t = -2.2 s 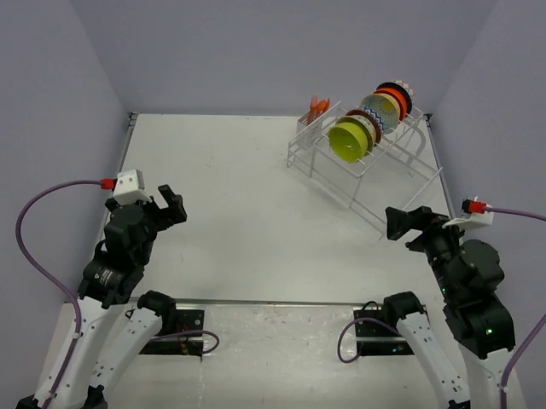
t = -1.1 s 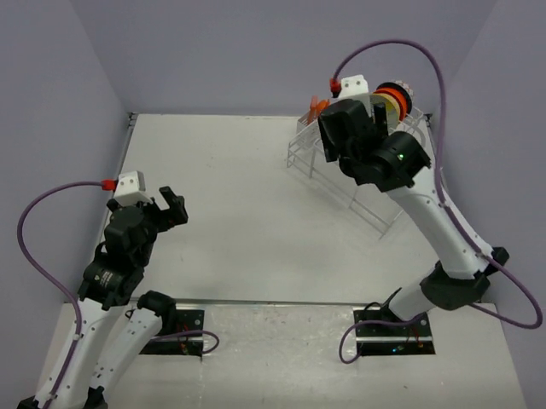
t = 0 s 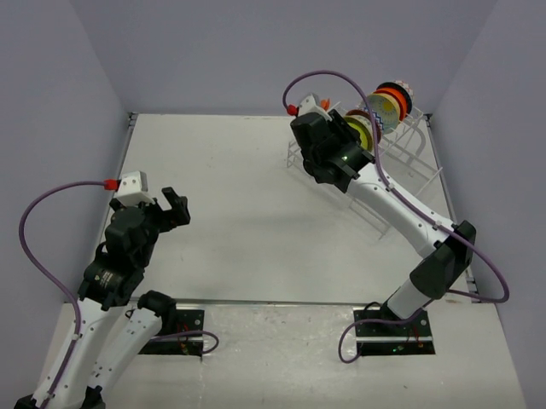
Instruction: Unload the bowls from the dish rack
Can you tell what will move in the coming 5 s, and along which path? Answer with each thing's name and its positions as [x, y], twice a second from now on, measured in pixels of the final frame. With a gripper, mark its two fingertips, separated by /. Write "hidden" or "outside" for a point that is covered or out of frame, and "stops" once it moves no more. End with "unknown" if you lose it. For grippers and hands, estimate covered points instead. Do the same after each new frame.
lime green bowl: [348, 141] [348, 141] [350, 138] [352, 135] hidden [269, 173] [255, 186] [226, 180] [198, 171] stops
robot's left gripper: [152, 203]/[185, 197] [153, 203]/[186, 197] [154, 203]/[186, 198] [155, 203]/[188, 198] [171, 200]/[202, 198] [209, 173]/[236, 176] [242, 186]/[242, 186] [204, 176]/[205, 176] [188, 178]/[189, 178] [173, 183]/[192, 164] [150, 179]/[180, 169]
robot's right gripper: [348, 138]/[357, 131] [359, 134]/[360, 134] [360, 131]/[361, 131] [358, 127]/[359, 127] [332, 127]/[332, 127] [287, 172]/[288, 172] [276, 182]/[277, 181] [281, 192]/[313, 185] [318, 198]/[352, 192] [329, 181]/[364, 175] [354, 134]/[376, 125]

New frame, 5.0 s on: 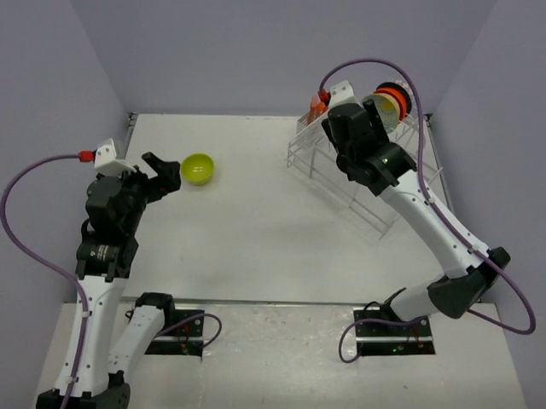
white bowl with orange flower: hidden [355, 135] [355, 135] [355, 134] [356, 132] [350, 128] [318, 133] [278, 169] [271, 174] [266, 176] [264, 183]
robot's left gripper: [148, 173]/[178, 163] [162, 204]/[192, 197] [162, 203]/[192, 196] [163, 203]/[193, 196] [163, 203]/[193, 196] [164, 202]/[194, 196] [203, 154]/[227, 161] [243, 163]/[265, 166] [255, 169]/[255, 169] [243, 171]/[243, 171] [255, 188]/[255, 188]
robot's right gripper: [352, 136]/[377, 126] [356, 125]/[367, 118] [361, 126]/[367, 122] [369, 124]/[370, 123] [370, 124]/[370, 123] [364, 121]/[365, 121] [329, 127]/[330, 127] [296, 164]/[296, 163] [291, 169]/[292, 169] [331, 181]/[364, 176] [336, 199]/[367, 191]

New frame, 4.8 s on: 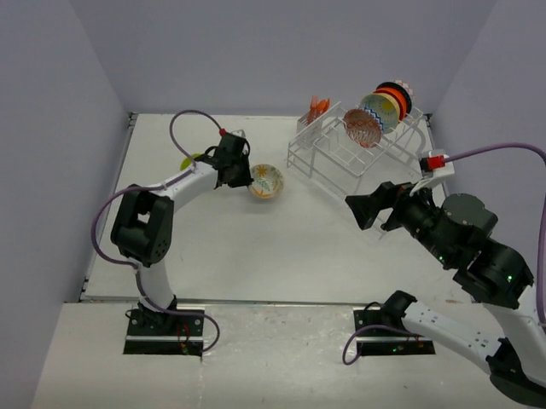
red-brown patterned bowl: [362, 128] [362, 128] [362, 128] hidden hidden hidden hidden hidden [310, 138] [287, 163] [272, 174]
robot's left gripper: [250, 182]/[250, 182] [249, 187]/[249, 187] [232, 192]/[251, 186] [191, 172]/[219, 171] [183, 200]/[213, 201] [182, 200]/[212, 201] [182, 200]/[212, 201] [181, 200]/[211, 201] [204, 161]/[232, 166] [239, 163]/[265, 168] [254, 168]/[254, 168]
robot's right gripper: [347, 196]/[378, 189] [334, 198]/[366, 189] [326, 186]/[359, 179] [363, 140]/[396, 133] [369, 124]/[387, 115] [378, 115]/[382, 113] [384, 116]/[384, 116] [395, 106]/[396, 106] [344, 123]/[345, 123] [304, 164]/[305, 164] [293, 172]/[293, 172]

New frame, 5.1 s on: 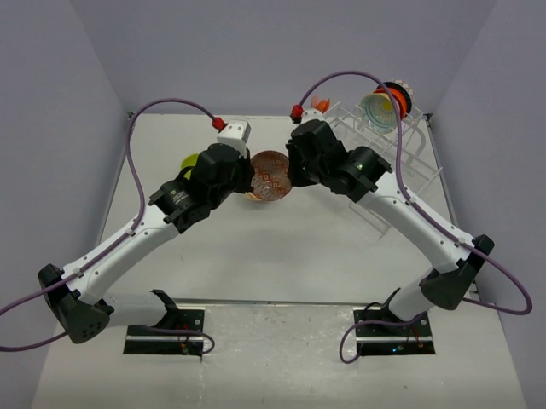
red-brown patterned bowl: [270, 176] [228, 195] [210, 211] [218, 214] stops
robot's left gripper: [251, 169]/[251, 169] [195, 192]/[195, 192] [199, 225]/[199, 225] [192, 225]/[215, 213] [157, 189]/[187, 181] [158, 198]/[188, 192] stops
robot's right gripper: [289, 174]/[293, 173] [300, 188]/[334, 184] [329, 204]/[362, 201] [332, 206]/[365, 202] [366, 123]/[406, 120] [380, 109]/[400, 99] [385, 101]/[394, 97] [392, 100]/[395, 98] [397, 101]/[398, 100] [398, 96]/[398, 95] [395, 92]/[395, 92]

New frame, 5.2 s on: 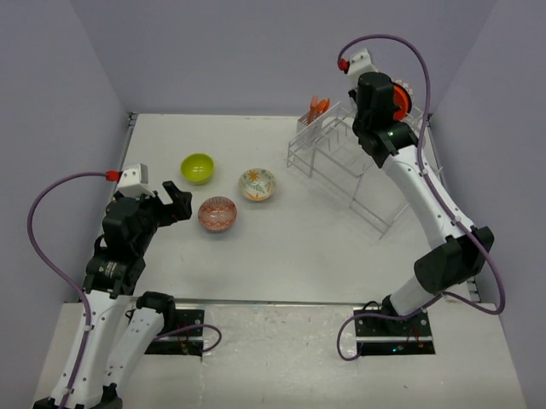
teal and yellow patterned bowl: hidden [308, 130] [269, 174] [259, 186] [238, 186] [216, 187] [229, 179] [251, 172] [259, 178] stops
robot's left gripper: [158, 198]/[190, 193] [178, 179]/[207, 178] [229, 173]/[259, 176] [243, 179]/[243, 179] [226, 185]/[227, 185] [193, 191]/[193, 191] [213, 185]/[213, 184] [239, 167]/[239, 167] [246, 178]/[247, 178] stops
robot's right gripper: [387, 95]/[387, 95] [340, 118]/[340, 118] [289, 177]/[290, 177] [283, 180]/[283, 180] [284, 193]/[310, 188] [314, 222]/[339, 214] [323, 229]/[347, 218] [326, 223]/[351, 211] stops

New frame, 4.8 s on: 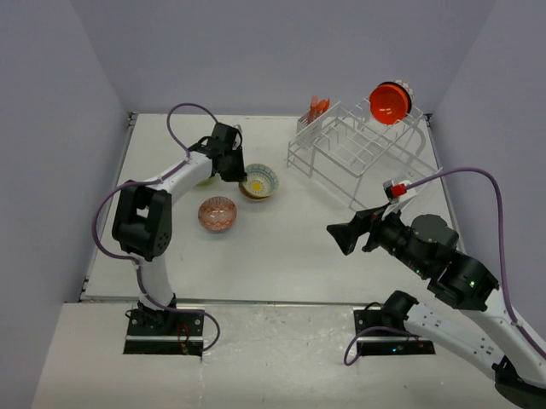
robot's left gripper: [244, 180]/[246, 179] [237, 179]/[252, 177] [209, 162]/[238, 158] [172, 188]/[205, 184] [178, 200]/[209, 198] [183, 200]/[214, 199] stops
robot's right gripper: [328, 226]/[354, 213] [328, 226]/[354, 213] [328, 178]/[362, 171] [387, 110]/[416, 101] [401, 98]/[413, 92] [395, 97]/[406, 91] [399, 94]/[403, 92] [403, 93]/[404, 92] [404, 95]/[405, 95] [401, 96]/[401, 96] [400, 90]/[401, 90]

